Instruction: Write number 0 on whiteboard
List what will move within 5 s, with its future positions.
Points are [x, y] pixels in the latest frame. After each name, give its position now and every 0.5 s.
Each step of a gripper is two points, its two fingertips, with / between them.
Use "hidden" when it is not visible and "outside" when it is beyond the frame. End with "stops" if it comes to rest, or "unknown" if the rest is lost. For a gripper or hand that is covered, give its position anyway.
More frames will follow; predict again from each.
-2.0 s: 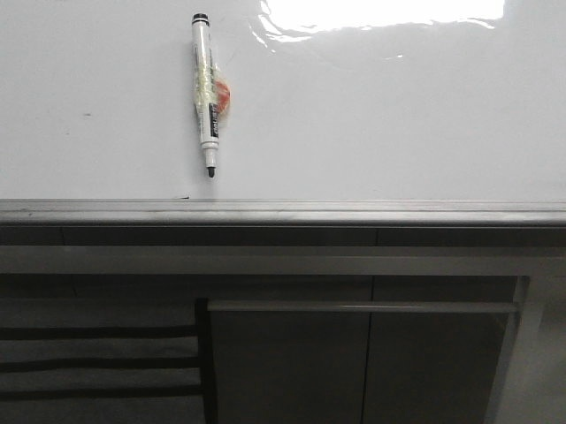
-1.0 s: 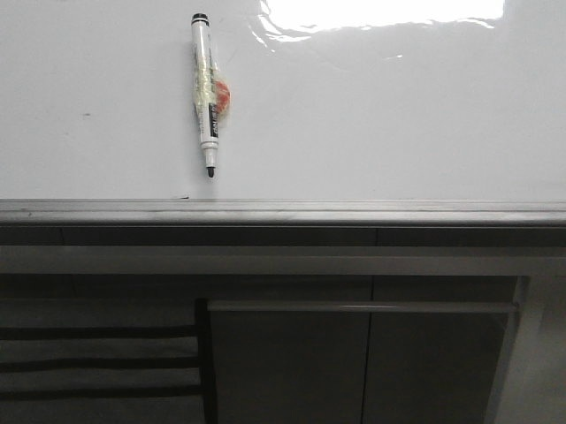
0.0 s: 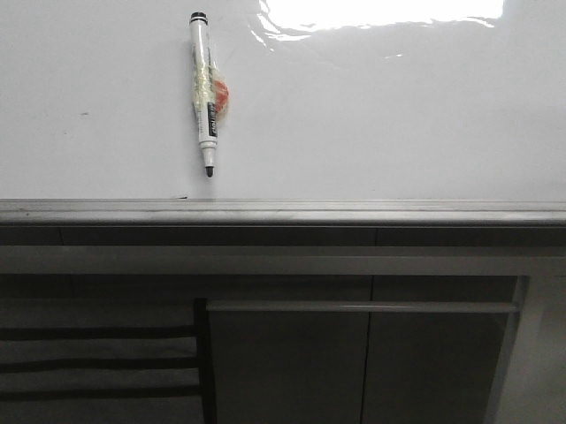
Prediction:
white marker with taped red magnet: [206, 95] [206, 95] [206, 95] [206, 95] [206, 95] [206, 95] [207, 95] [219, 95] [250, 87] [285, 67] [296, 80]
left gripper: outside outside outside [157, 119]/[127, 108] [225, 121]/[195, 113] [239, 131]/[203, 125] [241, 139]/[201, 134] [247, 146]/[213, 137] [259, 157]/[239, 135] [262, 144]/[243, 113] [255, 161]/[237, 124]

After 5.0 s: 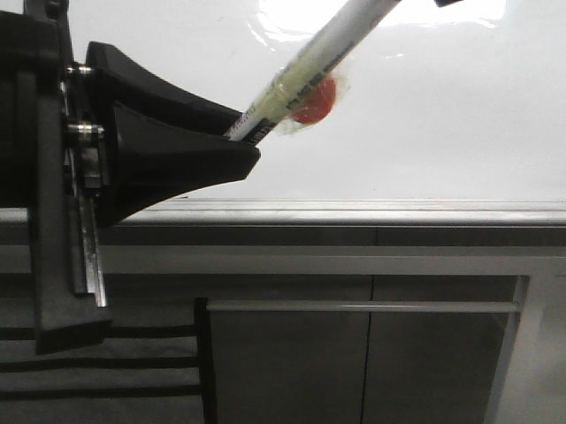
white marker with taped red magnet: [296, 80] [303, 95] [295, 72] [295, 62] [294, 57] [292, 62] [279, 71] [257, 76] [242, 80] [239, 75] [271, 78]
left gripper: [255, 161]/[237, 124] [259, 172]/[247, 135] [257, 148]/[241, 114] [262, 152]/[229, 91] [214, 82]/[174, 41] [164, 11]/[124, 0] outside outside outside outside outside
right gripper: [437, 0]/[416, 0] [351, 51]/[348, 26] [354, 53]/[348, 23] [351, 47]/[346, 17] [349, 43]/[344, 13] [345, 47]/[340, 17] [325, 60]/[321, 31] [289, 72]/[288, 47] [266, 80]/[267, 57] [254, 71]/[260, 52] [302, 87]/[306, 51]

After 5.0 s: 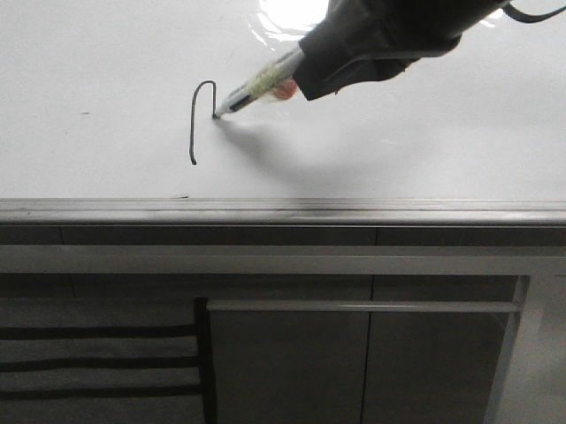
white marker with taped red magnet: [271, 78] [241, 134] [226, 107] [233, 124] [189, 75] [182, 68] [111, 25] [34, 38] [42, 79] [58, 103] [64, 114]
left gripper: outside outside outside [92, 98]/[68, 42] [148, 153]/[117, 90] [146, 146]/[115, 99] [102, 102]/[69, 78] [52, 107]/[19, 95] [58, 136]/[57, 94] [73, 156]/[87, 99] [83, 165]/[94, 106]
right gripper: [302, 87]/[306, 51] [277, 148]/[282, 115] [276, 122]/[284, 78] [299, 135]/[302, 84] [261, 84]/[254, 36] [254, 76]/[249, 28] outside outside outside outside outside

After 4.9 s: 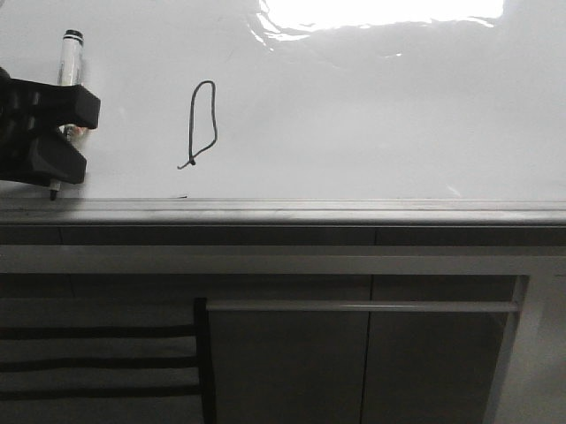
left gripper: [82, 170]/[96, 111] [87, 148]/[86, 86] [92, 127]/[77, 62] [61, 142]/[22, 54] outside outside outside outside outside outside outside

